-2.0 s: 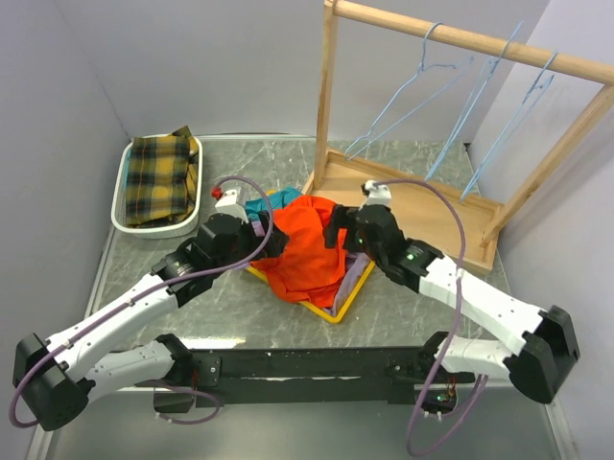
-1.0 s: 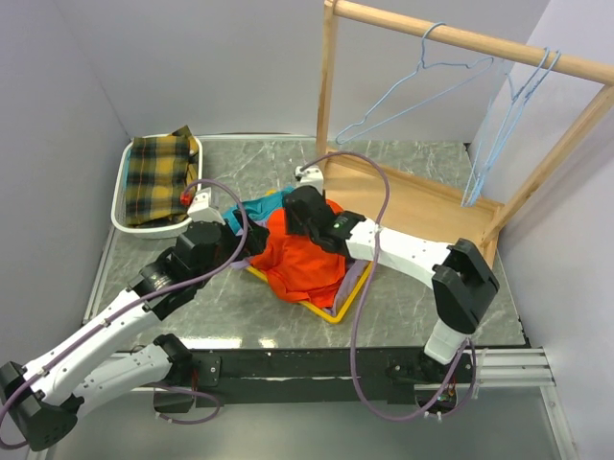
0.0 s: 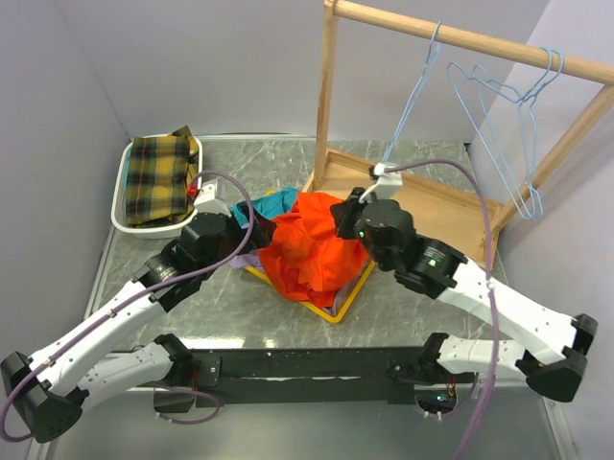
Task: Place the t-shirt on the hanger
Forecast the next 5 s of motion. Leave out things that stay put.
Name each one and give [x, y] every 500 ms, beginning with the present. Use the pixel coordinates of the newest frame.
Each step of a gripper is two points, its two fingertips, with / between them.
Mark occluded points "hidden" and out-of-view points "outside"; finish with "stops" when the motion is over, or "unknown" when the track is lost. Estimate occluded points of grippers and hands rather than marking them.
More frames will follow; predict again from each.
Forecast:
orange t-shirt: [313, 246] [336, 243] [341, 237] [333, 235] [331, 229] [341, 228] [378, 231] [387, 237] [366, 245] [345, 250] [330, 252]
yellow tray: [305, 259] [305, 259] [305, 259] [280, 262] [242, 276] [241, 276] [242, 276] [242, 276] [220, 278] [195, 280] [180, 282]
purple garment: [301, 261] [298, 257] [301, 257] [283, 260] [241, 269] [235, 271] [237, 271] [239, 270] [219, 272] [195, 274] [182, 275]
teal garment: [266, 206] [276, 206] [277, 206] [246, 213] [192, 233] [188, 235] [184, 239] [177, 246] [150, 260] [124, 268] [115, 266]
robot's left gripper: [244, 231]/[273, 224] [245, 231]/[269, 212] [245, 255]/[266, 232] [221, 270]/[236, 243] [167, 295]/[176, 263] [196, 250]/[223, 227] [278, 245]/[311, 238] [317, 259]/[348, 255] [307, 262]/[338, 256] [268, 263]/[297, 253] [254, 246]/[283, 233]
robot's right gripper: [334, 206]/[334, 206] [362, 194]/[362, 194] [362, 184]/[362, 184] [356, 182]/[356, 182] [350, 175]/[350, 175] [361, 173]/[361, 173] [398, 176]/[398, 176] [384, 182]/[384, 182] [361, 198]/[361, 198] [342, 206]/[342, 206] [318, 206]/[322, 206]

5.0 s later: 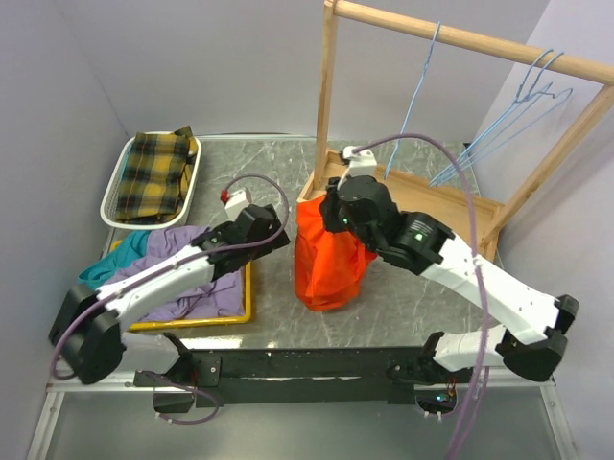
orange t-shirt: [331, 252] [319, 260] [307, 267] [307, 267] [307, 267] [304, 263] [313, 225] [318, 194] [308, 251] [314, 261] [315, 264]
robot's left gripper: [255, 247]/[284, 235] [228, 239]/[257, 224] [283, 254]/[315, 250] [305, 256]/[323, 255] [301, 262]/[302, 262] [265, 224]/[265, 224] [232, 182]/[232, 182] [260, 106]/[260, 106] [267, 214]/[267, 214] [275, 242]/[275, 242] [284, 230]/[284, 230]
robot's right gripper: [321, 206]/[324, 206] [282, 194]/[296, 192] [339, 227]/[353, 228] [351, 251]/[362, 252] [345, 250]/[353, 250] [332, 236]/[332, 236] [340, 195]/[340, 195] [387, 130]/[387, 130] [340, 221]/[340, 221] [319, 223]/[341, 219] [403, 105]/[430, 110]

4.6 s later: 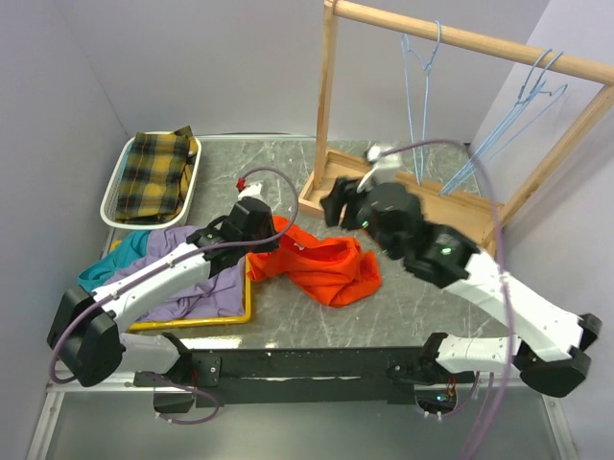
light blue wire hanger: [418, 101] [414, 102] [410, 103] [419, 103] [414, 101] [423, 101] [416, 101] [428, 90] [414, 107] [372, 208] [358, 258]
robot's left gripper: [278, 238]/[278, 238] [284, 230]/[284, 230] [283, 227]/[283, 227] [283, 227]/[283, 227] [282, 228]/[282, 228] [281, 229]/[281, 229] [281, 228]/[281, 228] [280, 227]/[280, 227] [280, 227]/[280, 227] [274, 227]/[275, 227] [273, 224]/[274, 224]
robot's right gripper: [323, 199]/[347, 196] [406, 100]/[433, 106] [392, 108]/[413, 113] [416, 116]/[434, 120] [413, 106]/[423, 107] [419, 106]/[423, 107] [418, 112]/[424, 113] [426, 99]/[426, 99] [416, 106]/[416, 106] [366, 221]/[366, 221] [367, 272]/[367, 272]

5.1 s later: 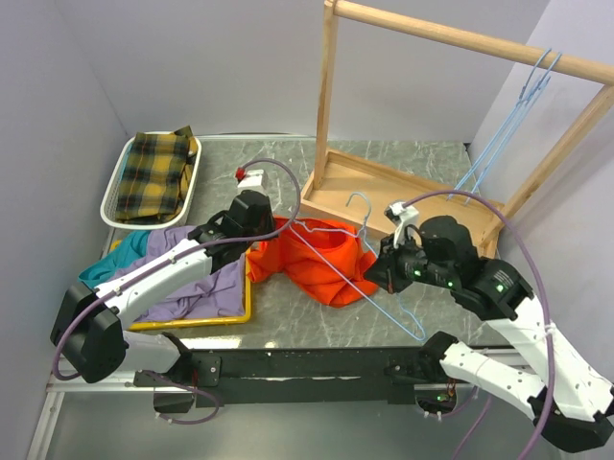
orange t-shirt: [315, 260] [317, 260] [317, 260] [315, 262] [309, 266] [303, 262] [296, 262] stops
light blue wire hanger: [357, 264] [349, 266] [347, 266] [338, 265] [325, 269] [312, 264] [304, 268] [300, 266] [297, 267] [291, 268] [288, 266]
robot's left gripper: [273, 223]/[274, 223] [287, 226]/[289, 226] [297, 214]/[299, 215] [303, 221]/[306, 224] [289, 219]/[305, 229] [263, 229]/[288, 244] [294, 234]/[319, 245] [300, 225]/[300, 225] [290, 225]/[290, 225] [285, 225]/[285, 225] [284, 226]/[284, 226]
robot's right gripper: [364, 274]/[364, 274] [356, 276]/[356, 276] [351, 276]/[351, 276] [340, 273]/[340, 273] [321, 277]/[321, 277] [309, 272]/[309, 272] [302, 275]/[302, 275] [299, 271]/[299, 271] [314, 249]/[325, 243] [320, 259]/[333, 257] [318, 265]/[328, 264]

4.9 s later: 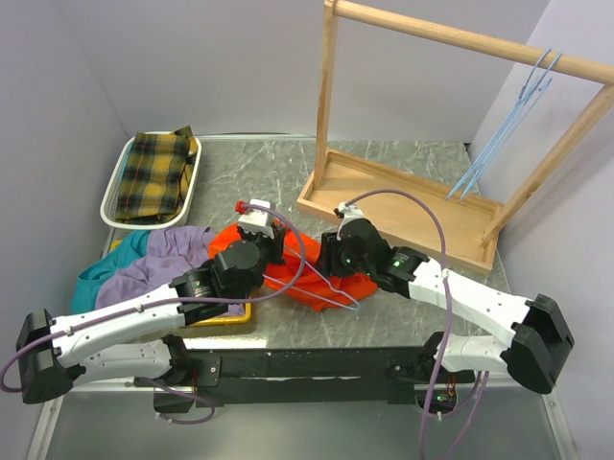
orange t-shirt: [296, 265] [297, 265] [297, 261] [297, 260] [299, 254] [298, 244] [293, 235] [288, 219] [296, 230] [306, 243] [311, 243]
light blue wire hanger: [289, 268] [285, 254] [275, 237] [270, 233] [272, 223] [280, 207] [279, 192] [280, 166] [296, 179] [310, 195] [319, 196]
robot's left gripper: [284, 227]/[284, 227] [274, 213]/[274, 213] [255, 199]/[255, 199] [245, 198]/[245, 198] [246, 193]/[246, 193] [268, 168]/[268, 168] [277, 158]/[277, 158] [287, 108]/[287, 108] [318, 137]/[318, 137] [334, 162]/[334, 162] [340, 162]/[341, 162]
robot's right gripper: [316, 266]/[330, 263] [339, 255]/[339, 255] [352, 253]/[352, 253] [359, 247]/[359, 247] [351, 229]/[351, 229] [319, 207]/[319, 207] [329, 196]/[329, 196] [352, 175]/[376, 166] [360, 203]/[381, 187] [348, 242]/[366, 228] [351, 249]/[359, 242]

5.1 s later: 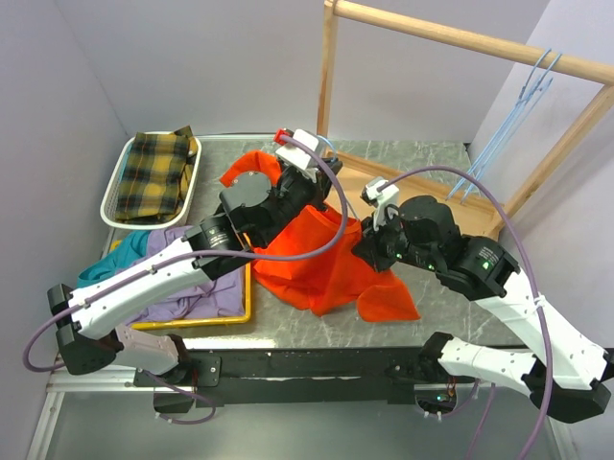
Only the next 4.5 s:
orange t-shirt: [312, 242] [318, 242] [326, 230] [357, 203] [365, 182] [357, 165] [351, 162] [347, 166] stops
light blue wire hanger: [321, 195] [334, 195] [358, 191] [403, 150] [409, 115] [394, 90] [382, 84] [373, 90] [368, 99] [368, 100]
robot's left gripper: [340, 162]/[340, 162] [322, 148]/[360, 167] [278, 144]/[320, 158] [255, 148]/[296, 156] [246, 161]/[285, 164] [237, 184]/[271, 186] [234, 186]/[269, 188] [233, 188]/[267, 189] [237, 189]/[272, 190] [254, 199]/[290, 201]
robot's right gripper: [353, 249]/[353, 249] [358, 248]/[358, 248] [370, 238]/[370, 238] [402, 206]/[402, 206] [395, 161]/[395, 161] [380, 131]/[380, 131] [371, 125]/[371, 125] [363, 126]/[363, 126] [351, 140]/[375, 143] [347, 194]/[375, 196]

